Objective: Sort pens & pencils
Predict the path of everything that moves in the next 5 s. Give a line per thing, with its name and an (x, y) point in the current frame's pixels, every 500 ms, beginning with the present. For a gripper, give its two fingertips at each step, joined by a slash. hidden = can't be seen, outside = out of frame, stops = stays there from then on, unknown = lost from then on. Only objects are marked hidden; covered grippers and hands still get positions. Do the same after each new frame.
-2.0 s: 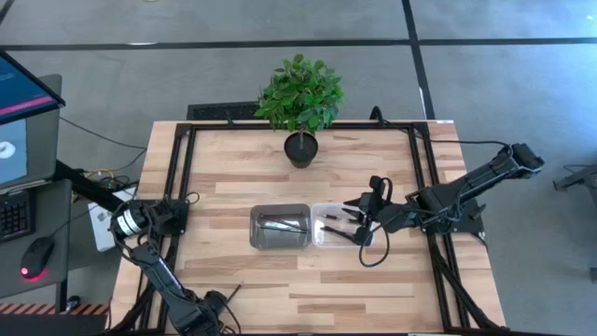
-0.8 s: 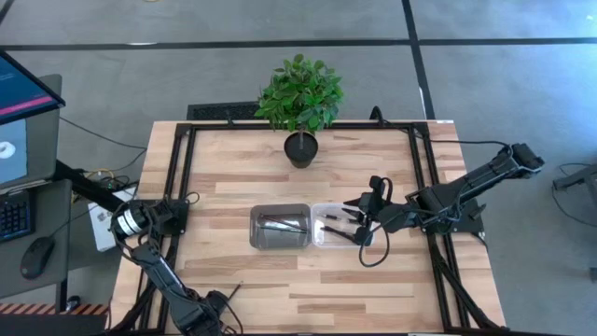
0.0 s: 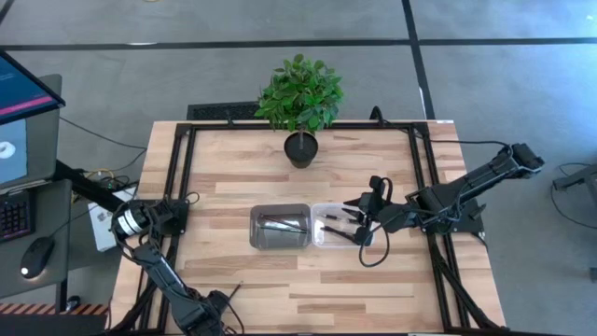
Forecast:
black pencil: (227, 301) (227, 301) (226, 303) (226, 303) (229, 298) (236, 289) (245, 282) (256, 272) (270, 248) (280, 225) (281, 224)
robot's left gripper: (207, 328)/(210, 330) (206, 328)/(210, 331) (209, 330)/(209, 330) (212, 327)/(212, 327) (216, 324)/(216, 324) (229, 307)/(229, 307) (239, 299)/(239, 299) (256, 279)/(256, 279) (269, 248)/(269, 248) (273, 232)/(274, 233) (273, 233)/(273, 233)
robot's right gripper: (342, 209)/(344, 203) (342, 209)/(344, 203) (342, 209)/(344, 203) (342, 209)/(344, 203) (342, 209)/(344, 203) (341, 211)/(343, 205) (341, 211)/(343, 205) (334, 216)/(336, 207) (331, 218)/(334, 203) (314, 226)/(316, 204) (290, 224)/(295, 206)

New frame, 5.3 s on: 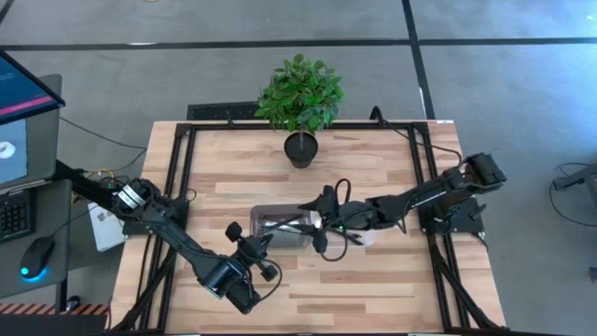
robot's left gripper: (273, 234)/(273, 234) (248, 216)/(248, 216) (228, 192)/(228, 192) (222, 175)/(222, 175) (233, 166)/(233, 166) (225, 166)/(225, 166) (220, 167)/(220, 167) (221, 168)/(221, 168) (222, 174)/(222, 174) (224, 175)/(224, 175) (226, 176)/(226, 176)
robot's right gripper: (292, 226)/(297, 207) (338, 219)/(342, 198) (353, 189)/(359, 167) (356, 162)/(360, 142) (357, 161)/(361, 143) (367, 161)/(372, 144) (379, 163)/(385, 146) stops

